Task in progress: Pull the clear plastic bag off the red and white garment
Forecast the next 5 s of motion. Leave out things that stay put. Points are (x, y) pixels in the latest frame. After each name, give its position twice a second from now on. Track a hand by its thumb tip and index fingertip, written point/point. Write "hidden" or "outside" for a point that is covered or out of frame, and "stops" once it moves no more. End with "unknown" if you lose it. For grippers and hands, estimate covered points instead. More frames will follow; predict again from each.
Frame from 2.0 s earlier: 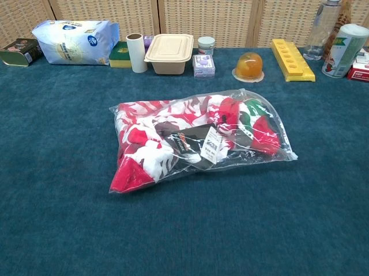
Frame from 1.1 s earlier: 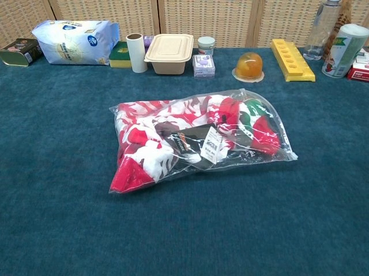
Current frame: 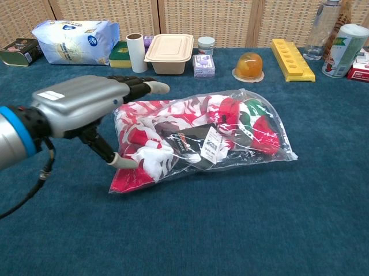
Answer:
clear plastic bag: (198, 136) (208, 128) (193, 117) (193, 118) (193, 118) (192, 118) (189, 121) (183, 125) (177, 122) (175, 96) (179, 68)
red and white garment: (192, 133) (202, 125) (191, 114) (191, 115) (191, 115) (192, 116) (193, 118) (189, 122) (183, 118) (182, 90) (184, 63)
left robot hand: (137, 165)/(168, 89) (153, 151)/(176, 88) (124, 102)/(144, 43) (123, 86)/(150, 28) (170, 106)/(207, 54) (207, 127)/(240, 83) (212, 132)/(237, 95) (214, 135)/(232, 103) (214, 118)/(226, 87) (204, 84)/(211, 44) (186, 55)/(189, 12)

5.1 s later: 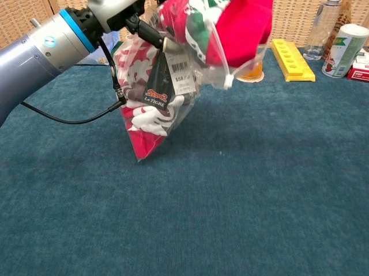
clear plastic bag: (180, 64) (206, 79) (215, 83) (218, 79) (220, 76) (225, 75) (225, 80) (225, 86) (224, 89) (224, 93) (224, 96)
red and white garment: (184, 59) (212, 72) (221, 76) (223, 73) (225, 70) (229, 69) (230, 73) (230, 79) (228, 83) (228, 86) (229, 88)
left robot hand: (184, 51)/(186, 8) (211, 65)/(223, 21) (222, 70)/(237, 26) (224, 67)/(239, 23) (225, 62)/(239, 18) (230, 59)/(243, 16) (233, 65)/(246, 21) (231, 70)/(249, 26) (229, 74)/(248, 29) (231, 78)/(250, 32) (232, 81)/(252, 36)
right robot hand: outside outside (329, 73)/(305, 13) (317, 68)/(306, 12) (316, 65)/(313, 11) (307, 70)/(304, 11) (290, 65)/(295, 14) (283, 50)/(292, 12) (286, 47)/(284, 12) (283, 45)/(277, 15) (286, 38)/(282, 13)

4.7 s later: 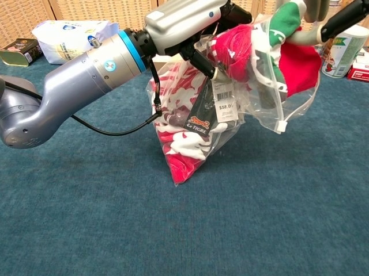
clear plastic bag: (224, 95) (224, 96) (225, 96) (226, 96) (232, 101) (237, 106) (243, 117) (248, 123) (249, 125) stops
red and white garment: (228, 87) (229, 88) (230, 87) (231, 86) (238, 97) (243, 104) (251, 113) (256, 118) (259, 120) (260, 122) (261, 123)
left robot hand: (232, 81)/(252, 35) (232, 81)/(253, 36) (232, 80)/(253, 34) (232, 79)/(254, 32) (238, 86)/(265, 30) (240, 68)/(265, 12) (182, 83)/(212, 35) (158, 101)/(184, 69) (167, 105)/(183, 86) (174, 104)/(183, 93) (179, 105)/(181, 100)
right robot hand: (285, 39)/(280, 13) (287, 37)/(283, 13) (287, 35)/(285, 12) (292, 29)/(291, 7) (295, 40)/(297, 17) (302, 58)/(304, 33) (324, 74)/(320, 53) (338, 83)/(333, 65) (342, 86)/(340, 69) (346, 86)/(344, 69) (349, 86)/(347, 70)

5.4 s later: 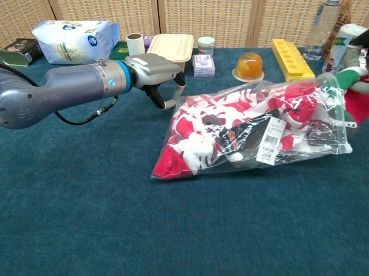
clear plastic bag: (251, 126) (252, 128) (256, 129) (258, 130) (258, 131) (259, 131) (261, 130) (262, 129) (258, 127) (246, 123) (219, 114)
red and white garment: (262, 123) (263, 124) (266, 126) (268, 127) (268, 127) (269, 127) (271, 127) (274, 126) (272, 125) (266, 121) (255, 111)
left robot hand: (176, 102)/(175, 99) (179, 109)/(177, 104) (185, 110)/(183, 103) (188, 109)/(184, 101) (184, 108)/(181, 97) (184, 108)/(189, 94) (192, 110)/(196, 100) (194, 111)/(194, 102) (190, 106)/(189, 99) (175, 95)/(174, 91) (141, 82)/(141, 80)
right robot hand: (349, 86)/(348, 70) (351, 86)/(349, 70) (355, 86)/(352, 70) (357, 86)/(354, 69) (356, 86)/(354, 70) (357, 86)/(354, 69) (359, 85)/(357, 69) (362, 84)/(359, 68) (362, 84)/(359, 68) (363, 85)/(359, 67) (368, 82)/(363, 64)

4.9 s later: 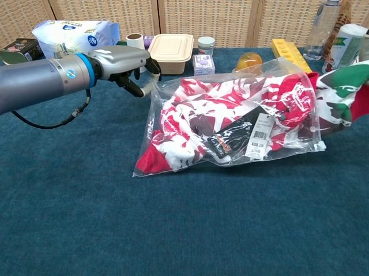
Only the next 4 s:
clear plastic bag: (231, 117) (187, 106) (130, 101) (86, 101) (56, 106) (72, 133) (70, 136) (69, 139) (69, 140)
red and white garment: (258, 114) (247, 101) (247, 100) (256, 108) (267, 117) (263, 129) (264, 135) stops
left robot hand: (153, 85)/(153, 83) (106, 72)/(105, 69) (50, 54)/(50, 52) outside outside (13, 82)/(27, 32) outside outside outside

